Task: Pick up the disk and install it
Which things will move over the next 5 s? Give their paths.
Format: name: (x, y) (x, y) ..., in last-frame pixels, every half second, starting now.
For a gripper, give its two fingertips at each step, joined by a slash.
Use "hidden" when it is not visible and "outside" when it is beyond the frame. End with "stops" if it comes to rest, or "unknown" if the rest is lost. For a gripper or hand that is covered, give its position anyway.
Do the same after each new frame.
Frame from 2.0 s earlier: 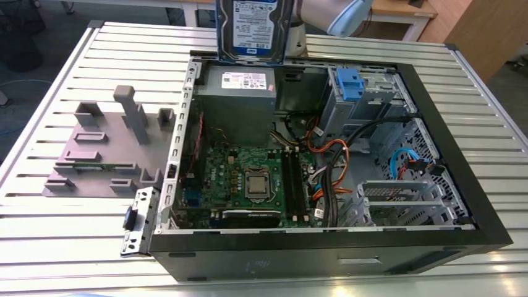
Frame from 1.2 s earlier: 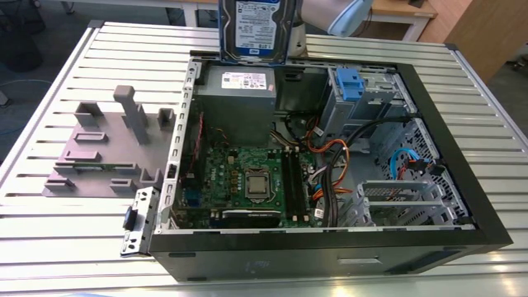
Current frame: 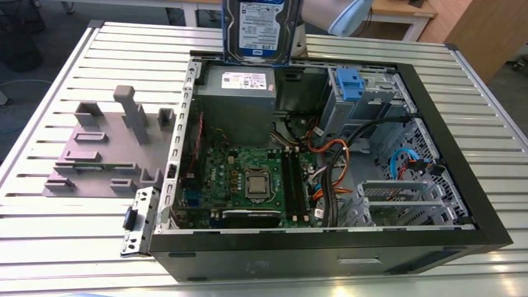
hard disk in blue caddy: (260, 22) (262, 23) (264, 23) (266, 24) (267, 24) (269, 25) (270, 25) (271, 26) (272, 27) stops
black robot gripper: outside outside outside (253, 2)/(254, 0) (255, 3)/(256, 0) (257, 3)/(257, 0) (258, 4)/(259, 1) (259, 5)/(260, 1) (260, 6)/(261, 2) (260, 8)/(261, 5) (261, 11)/(262, 7)

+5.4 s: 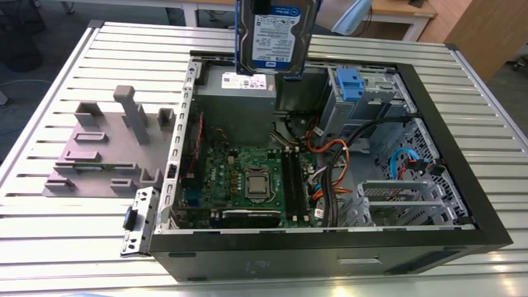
hard disk in blue caddy: (275, 32) (276, 33) (277, 35) (278, 36) (279, 38) (280, 40) (281, 41) (281, 42) (282, 43) stops
black robot gripper: (262, 13)/(262, 8) (262, 16)/(263, 11) (263, 18)/(263, 13) (263, 20)/(264, 15) (264, 22)/(265, 16) (265, 24)/(266, 18) (265, 26)/(266, 20) (265, 28)/(266, 22) (265, 30)/(266, 24) stops

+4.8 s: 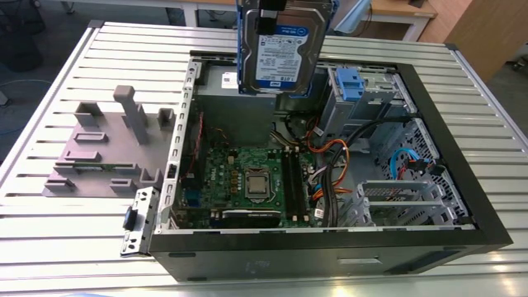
hard disk in blue caddy: (284, 45) (284, 47) (285, 49) (285, 50) (286, 53) (286, 55) (287, 58) (287, 61) (288, 63) (288, 66) (289, 68)
black robot gripper: (266, 33)/(266, 27) (266, 35)/(267, 29) (266, 38)/(267, 31) (266, 40)/(267, 33) (267, 42)/(268, 36) (267, 45)/(268, 38) (267, 48)/(268, 41) (268, 51)/(269, 44) (268, 54)/(269, 46) (268, 57)/(269, 49) (269, 60)/(270, 52)

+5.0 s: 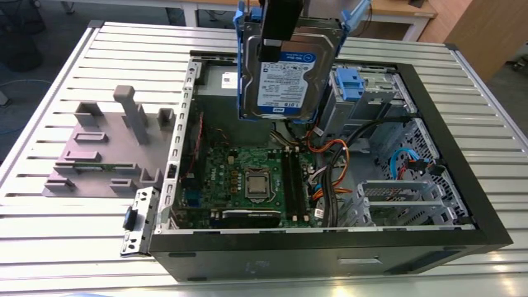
hard disk in blue caddy: (289, 68) (289, 71) (290, 74) (291, 78) (293, 81) (294, 84) (295, 86) (297, 88) (299, 90) (301, 92) (303, 94)
black robot gripper: (269, 60)/(270, 52) (269, 64)/(270, 56) (269, 68)/(270, 59) (270, 72)/(271, 63) (270, 76)/(271, 67) (271, 80)/(272, 70) (273, 83)/(274, 73) (275, 85)/(275, 75) (277, 87)/(277, 77) (278, 89)/(278, 79) (280, 91)/(280, 80)

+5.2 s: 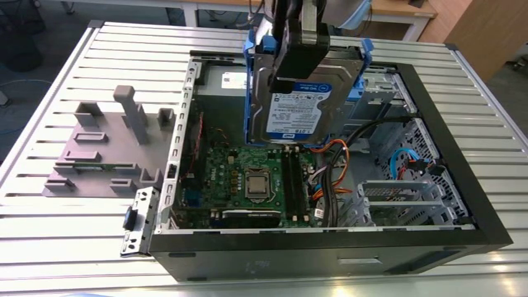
hard disk in blue caddy: (304, 95) (306, 97) (308, 98) (311, 100) (313, 103) (316, 104) (319, 106) (323, 108) (326, 110) (330, 112) (333, 113)
black robot gripper: (281, 92)/(281, 81) (284, 94)/(284, 83) (286, 96)/(286, 85) (288, 98)/(288, 87) (291, 100)/(291, 89) (294, 103)/(293, 91) (297, 105)/(296, 93) (300, 107)/(300, 95) (304, 109)/(303, 98) (308, 112)/(306, 100) (311, 113)/(309, 102)

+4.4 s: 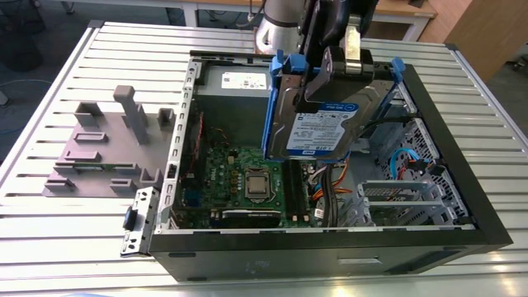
hard disk in blue caddy: (329, 111) (332, 113) (335, 114) (338, 115) (341, 116) (343, 117) (346, 119) (348, 120) (350, 121) stops
black robot gripper: (307, 111)/(305, 100) (310, 113)/(309, 102) (314, 115)/(312, 103) (317, 117)/(315, 105) (319, 119)/(318, 106) (322, 120)/(320, 107) (324, 121)/(322, 109) (327, 122)/(324, 110) (329, 124)/(326, 111) (331, 125)/(328, 113) (332, 126)/(330, 114)

